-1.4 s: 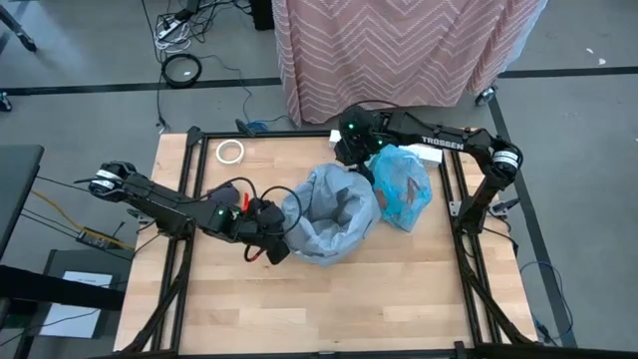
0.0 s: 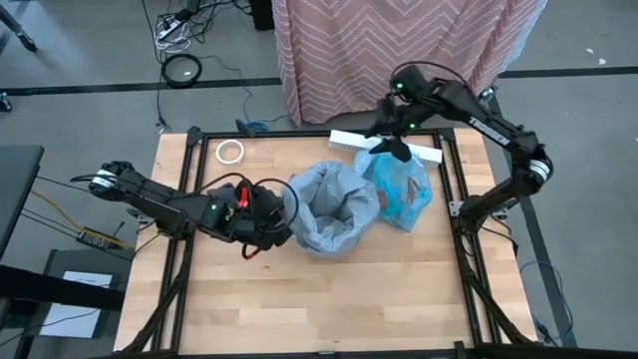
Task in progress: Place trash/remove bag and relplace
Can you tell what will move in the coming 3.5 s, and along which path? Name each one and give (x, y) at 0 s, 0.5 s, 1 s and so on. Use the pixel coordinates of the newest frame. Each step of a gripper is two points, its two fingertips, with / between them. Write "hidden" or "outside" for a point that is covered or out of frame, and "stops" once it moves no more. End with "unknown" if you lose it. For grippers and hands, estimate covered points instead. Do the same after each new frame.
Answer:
robot's left gripper: (281, 198)/(286, 204) (287, 217)/(293, 229) (268, 206)/(277, 223) (273, 196)/(283, 210) (205, 140)/(214, 154) (241, 188)/(243, 202) (249, 214)/(249, 227) (247, 211)/(249, 222)
robot's right gripper: (368, 153)/(364, 139) (382, 152)/(378, 136) (391, 163)/(386, 148) (429, 179)/(417, 170) (488, 182)/(484, 165) (457, 210)/(446, 199) (443, 221)/(433, 210) (412, 219)/(406, 209)

